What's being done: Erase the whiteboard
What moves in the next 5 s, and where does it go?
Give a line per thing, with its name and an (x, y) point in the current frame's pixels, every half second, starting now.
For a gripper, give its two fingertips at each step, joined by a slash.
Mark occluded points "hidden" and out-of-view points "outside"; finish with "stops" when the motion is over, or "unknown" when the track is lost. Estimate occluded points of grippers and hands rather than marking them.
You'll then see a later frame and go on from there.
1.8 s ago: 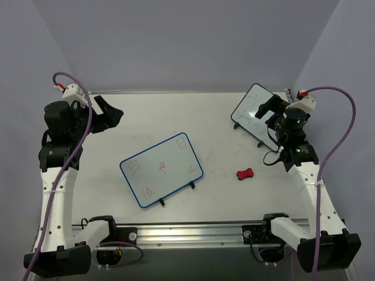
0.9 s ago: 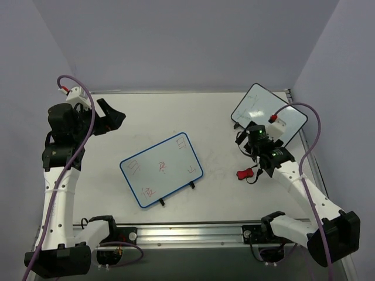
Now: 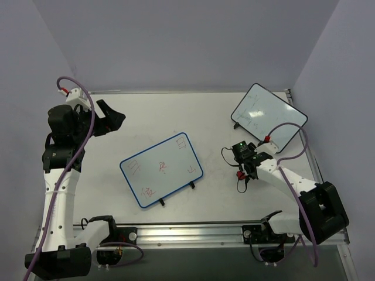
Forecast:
red bone-shaped eraser: (245, 174) (245, 174) (245, 174) (244, 173) (244, 173) (244, 173) (245, 172) (227, 146) (172, 151) (142, 161) (136, 165)
robot's left gripper: (107, 120)/(124, 115) (106, 120)/(124, 115) (106, 120)/(124, 115) (107, 120)/(124, 115) (107, 120)/(124, 115) (108, 121)/(125, 116) (108, 121)/(125, 116) (103, 134)/(118, 125) (116, 151)/(123, 143) (123, 150)/(124, 149) (130, 152)/(130, 152)
robot's right gripper: (243, 161)/(251, 169) (242, 165)/(248, 171) (244, 166)/(249, 172) (242, 166)/(247, 173) (241, 168)/(245, 174) (242, 169)/(246, 176) (243, 171)/(245, 174) (232, 144)/(235, 146) (164, 149)/(167, 149) (140, 164)/(143, 162) (136, 165)/(140, 164)

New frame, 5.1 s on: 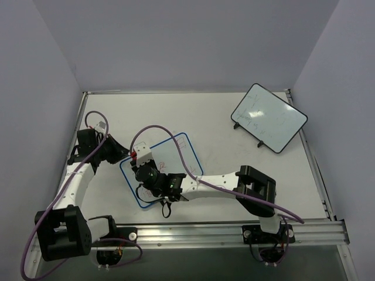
red bone-shaped eraser: (136, 166) (126, 170) (131, 169) (142, 162) (135, 160) (126, 165) (129, 160) hidden (144, 162) (146, 166) (148, 169)
robot's right gripper: (136, 165)/(139, 163) (127, 171)/(130, 169) (133, 170)/(136, 168) (143, 162)/(146, 160) (137, 161)/(141, 160) (128, 167)/(131, 165) (134, 165)/(137, 163) (140, 160)/(143, 159) (142, 167)/(145, 166) (174, 161)/(177, 160) (157, 167)/(161, 166)

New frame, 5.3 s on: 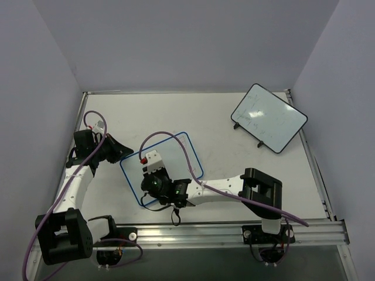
red bone-shaped eraser: (149, 172) (164, 163) (164, 164) (160, 167) (181, 147) (190, 134) (189, 133) (185, 139) (183, 142) stops
robot's left gripper: (133, 151)/(133, 151) (133, 151)/(133, 151) (133, 151)/(133, 151) (133, 151)/(133, 151) (131, 149)/(132, 148) (133, 133)/(136, 131) (154, 132)/(154, 132) (162, 132)/(162, 132) (166, 132)/(166, 132) (169, 132)/(169, 132) (170, 133)/(170, 133)
robot's right gripper: (152, 172)/(155, 170) (170, 162)/(173, 161) (160, 168)/(164, 166) (160, 169)/(163, 167) (179, 152)/(183, 152) (189, 137)/(192, 136) (186, 134)/(189, 133) (183, 143)/(186, 142) (182, 144)/(185, 143) (178, 145)/(181, 144) (178, 146)/(181, 145)

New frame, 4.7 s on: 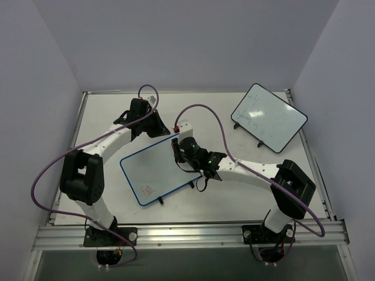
red bone-shaped eraser: (177, 146) (183, 139) (183, 139) (177, 147) (188, 140) (183, 146) (182, 151) (191, 144) (186, 139) (184, 132) (189, 143)
robot's right gripper: (175, 149)/(178, 148) (182, 143)/(185, 143) (182, 144)/(185, 143) (174, 152)/(177, 151) (187, 145)/(190, 144) (181, 151)/(184, 150) (181, 157)/(184, 156) (190, 152)/(193, 151) (183, 143)/(186, 142) (183, 138)/(186, 138) (187, 150)/(190, 149)

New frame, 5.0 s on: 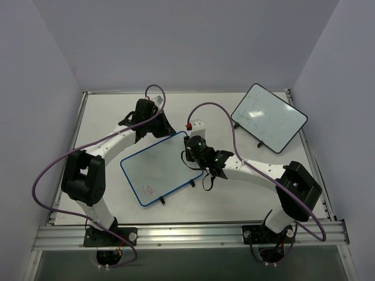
red bone-shaped eraser: (189, 143) (178, 149) (179, 146) (193, 136) (189, 132) (185, 133) (182, 135) (190, 131) (196, 147) (199, 159) (198, 165)
robot's right gripper: (187, 149)/(190, 149) (178, 154)/(181, 154) (177, 153)/(179, 152) (190, 143)/(193, 142) (187, 139)/(190, 139) (184, 141)/(187, 141) (181, 142)/(184, 142) (190, 138)/(193, 137) (192, 155)/(195, 154) (197, 159)/(200, 158) (197, 166)/(200, 165)

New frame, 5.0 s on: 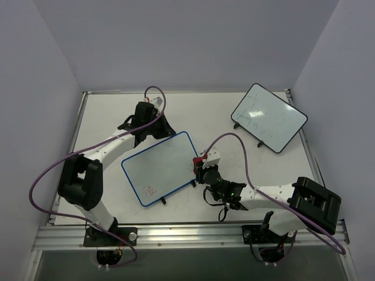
red bone-shaped eraser: (197, 165) (194, 167) (196, 167) (199, 163) (196, 160) (191, 161) (197, 158) (191, 163) (187, 166) (197, 163) (199, 162)
robot's right gripper: (196, 166)/(198, 165) (191, 169)/(194, 168) (195, 167)/(198, 166) (200, 163)/(203, 163) (192, 160)/(195, 159) (186, 164)/(189, 163) (197, 158)/(200, 157) (186, 165)/(189, 165) (182, 166)/(185, 165) (196, 164)/(199, 163) (198, 163)/(201, 163)

